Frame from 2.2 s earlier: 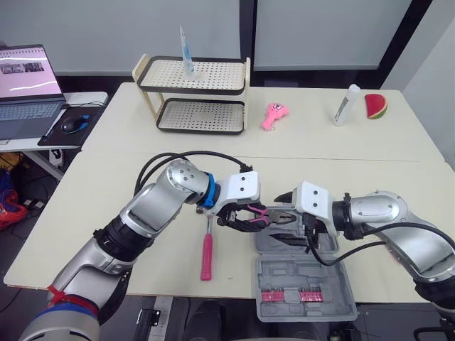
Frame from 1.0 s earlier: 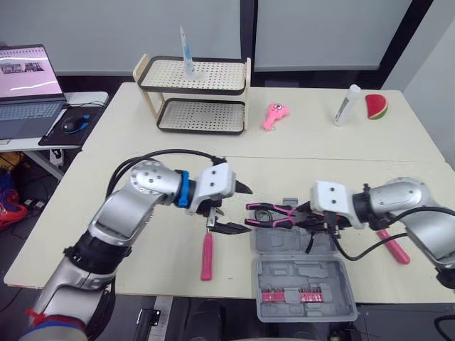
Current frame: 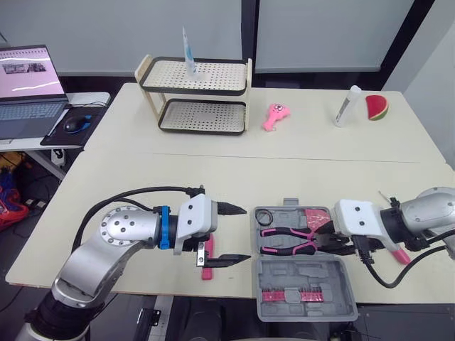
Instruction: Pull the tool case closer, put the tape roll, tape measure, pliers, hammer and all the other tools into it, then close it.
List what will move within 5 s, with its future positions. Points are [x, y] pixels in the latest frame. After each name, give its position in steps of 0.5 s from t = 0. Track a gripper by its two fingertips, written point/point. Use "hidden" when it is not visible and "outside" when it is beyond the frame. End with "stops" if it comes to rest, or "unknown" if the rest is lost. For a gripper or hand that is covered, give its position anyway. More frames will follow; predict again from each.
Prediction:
pink and black pliers: [294, 242] [292, 248] [289, 235] [289, 237] [285, 239] stops
left gripper: [247, 212]/[252, 256] [240, 211]/[246, 253] [231, 204]/[237, 242] [230, 201]/[236, 238] [232, 205]/[236, 242] [233, 205]/[238, 243] [239, 204]/[242, 242] [242, 206]/[245, 244] [242, 207]/[247, 246] [214, 188]/[221, 221] [131, 196]/[146, 221]
right gripper: [315, 232]/[317, 249] [309, 237]/[310, 253] [305, 226]/[306, 240] [301, 227]/[303, 240] [296, 229]/[298, 242] [294, 230]/[296, 244] [283, 220]/[282, 239] [282, 226]/[282, 233] [281, 228]/[281, 232] [291, 205]/[291, 210] [408, 197]/[393, 220]

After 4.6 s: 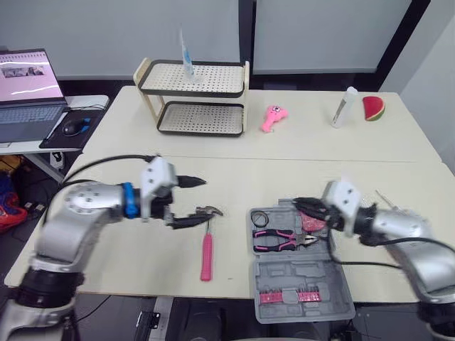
clear tester screwdriver: [397, 210] [400, 212] [398, 210] [398, 210] [401, 212] [400, 211] [406, 215] [404, 214] [402, 212] stops
left gripper: [207, 183]/[215, 215] [112, 200]/[129, 222] [105, 204]/[124, 227] [109, 195]/[133, 211] [112, 183]/[141, 192] [116, 190]/[144, 200] [143, 156]/[168, 174] [187, 198]/[201, 209] [231, 240]/[234, 243] [247, 251]/[248, 253] [257, 255]/[257, 257]
right gripper: [293, 200]/[294, 205] [437, 197]/[417, 224] [452, 207]/[432, 234] [440, 199]/[413, 220] [426, 188]/[394, 202] [429, 185]/[396, 198] [435, 199]/[402, 211] [398, 222]/[380, 230] [361, 246]/[358, 250] [348, 253]/[348, 256] [340, 255]/[341, 258]

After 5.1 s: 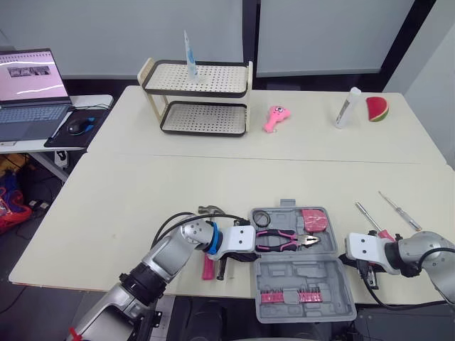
pink and black pliers: [285, 241] [283, 238] [278, 228] [276, 215] [275, 211] [272, 210] [269, 209] stops
grey tool case: [299, 263] [295, 260] [286, 250] [284, 235] [283, 231] [280, 229] [278, 228] stops
left gripper: [259, 256]/[259, 258] [255, 251]/[255, 253] [251, 240]/[250, 242] [251, 225]/[250, 227] [250, 220]/[249, 222] [247, 220]/[246, 222] [244, 219]/[243, 221] [243, 220]/[242, 222] [241, 220]/[240, 222] [214, 202]/[215, 207] [171, 175]/[176, 184]
right gripper: [338, 256]/[339, 259] [329, 254]/[330, 256] [321, 245]/[322, 248] [317, 230]/[318, 233] [315, 226]/[316, 228] [312, 224]/[313, 227] [309, 223]/[310, 225] [308, 223]/[309, 225] [312, 223]/[312, 225] [339, 211]/[338, 215] [380, 192]/[376, 198]

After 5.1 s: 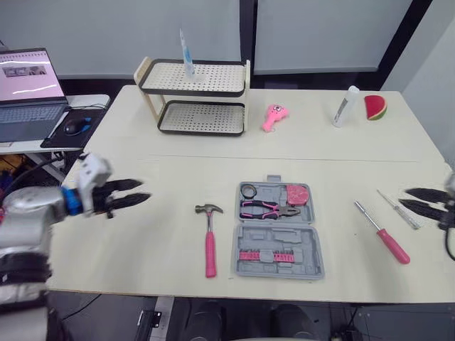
clear tester screwdriver: [399, 210] [395, 207] [400, 211] [400, 211] [400, 210] [401, 212] [402, 215] [379, 217] [354, 245] [350, 241] [349, 243]
left gripper: [144, 183]/[151, 195] [104, 196]/[125, 212] [136, 161]/[156, 181] [224, 161]/[235, 191] [294, 162]/[298, 200] [294, 165]/[299, 203] [296, 165]/[299, 204] [282, 175]/[279, 217] [284, 189]/[282, 230] [284, 195]/[281, 237] [283, 198]/[281, 238]
right gripper: [405, 190]/[398, 200] outside [454, 195]/[435, 220] [431, 202]/[409, 217] [411, 208]/[388, 214] [404, 213]/[392, 215] [406, 217]/[397, 219] [385, 223]/[380, 226] [359, 251]/[353, 254] [355, 247]/[348, 250] [357, 245]/[337, 247]

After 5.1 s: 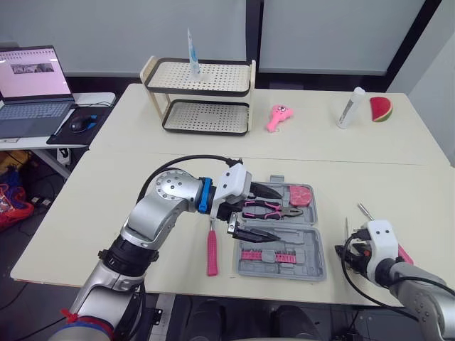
clear tester screwdriver: [348, 243] [346, 242] [345, 242] [345, 242] [356, 242] [359, 242] [351, 240] [346, 238] [342, 236] stops
left gripper: [283, 198]/[281, 239] [285, 201]/[283, 242] [284, 205]/[283, 246] [282, 208]/[282, 249] [284, 208]/[284, 249] [285, 207]/[286, 248] [285, 205]/[285, 247] [284, 204]/[284, 246] stops
right gripper: [358, 244]/[335, 246] [351, 228]/[358, 252] [342, 228]/[362, 252] [333, 239]/[353, 247] [345, 240]/[354, 247] [351, 240]/[351, 246] [349, 238]/[343, 242] [348, 239]/[339, 241] [349, 238]/[335, 241] [352, 228]/[328, 237] [346, 229]/[326, 235]

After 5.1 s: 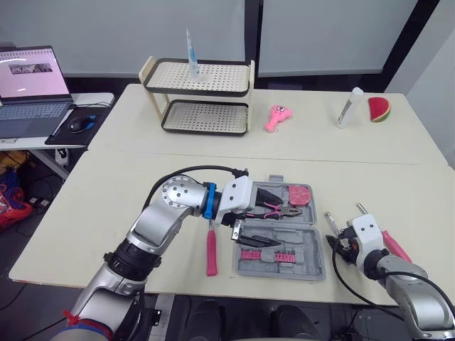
clear tester screwdriver: [341, 236] [348, 237] [312, 228] [272, 231] stops
left gripper: [284, 202]/[282, 244] [277, 194]/[275, 234] [225, 209]/[222, 247] [215, 210]/[213, 249] [215, 210]/[214, 248] [215, 208]/[214, 247] [216, 208]/[215, 247] [217, 209]/[216, 247] [217, 209]/[216, 247] [217, 209]/[216, 247] [172, 182]/[181, 211]
right gripper: [345, 230]/[326, 235] [346, 234]/[341, 237] [309, 224]/[307, 229] [266, 230]/[265, 235] [265, 228]/[264, 233] [267, 227]/[266, 233] [268, 228]/[267, 234] [268, 228]/[268, 235] [268, 229]/[267, 234] [266, 229]/[265, 234] [318, 207]/[318, 215]

